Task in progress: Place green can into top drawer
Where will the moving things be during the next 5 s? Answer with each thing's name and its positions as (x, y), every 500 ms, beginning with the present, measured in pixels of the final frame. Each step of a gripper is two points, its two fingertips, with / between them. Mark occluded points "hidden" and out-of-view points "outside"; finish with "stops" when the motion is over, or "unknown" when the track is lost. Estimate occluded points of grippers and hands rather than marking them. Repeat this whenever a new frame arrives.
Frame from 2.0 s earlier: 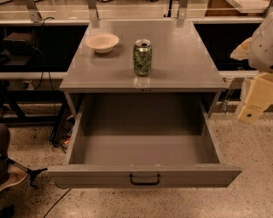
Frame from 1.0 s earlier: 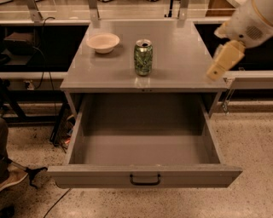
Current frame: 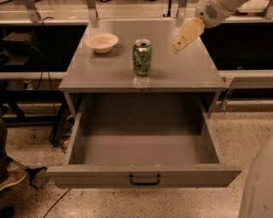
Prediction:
green can: (142, 57) (142, 57) (142, 57) (142, 57) (142, 57) (142, 57) (142, 57) (142, 57) (145, 58) (148, 58) (159, 63)
robot gripper with cream fingers: (175, 51)/(175, 40) (172, 53)/(171, 42) (160, 58)/(161, 46) (147, 63)/(150, 48) (139, 63)/(143, 48) (134, 61)/(138, 47) (130, 60)/(134, 46) (129, 59)/(135, 46) (133, 57)/(138, 46) (139, 56)/(142, 47) (149, 58)/(151, 49)

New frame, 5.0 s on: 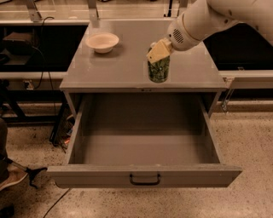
green can: (159, 63) (164, 80) (164, 92) (156, 110) (148, 127) (142, 133) (136, 135) (133, 135) (132, 136) (131, 136) (128, 138)
robot gripper with cream fingers: (149, 58)/(151, 49) (155, 75)/(156, 65) (154, 88)/(155, 78) (146, 107)/(148, 97) (139, 126)/(141, 116) (134, 131)/(136, 122) (128, 135)/(130, 125) (126, 135)/(128, 126) (125, 136)/(127, 126) (123, 137)/(126, 126) (119, 140)/(123, 125)

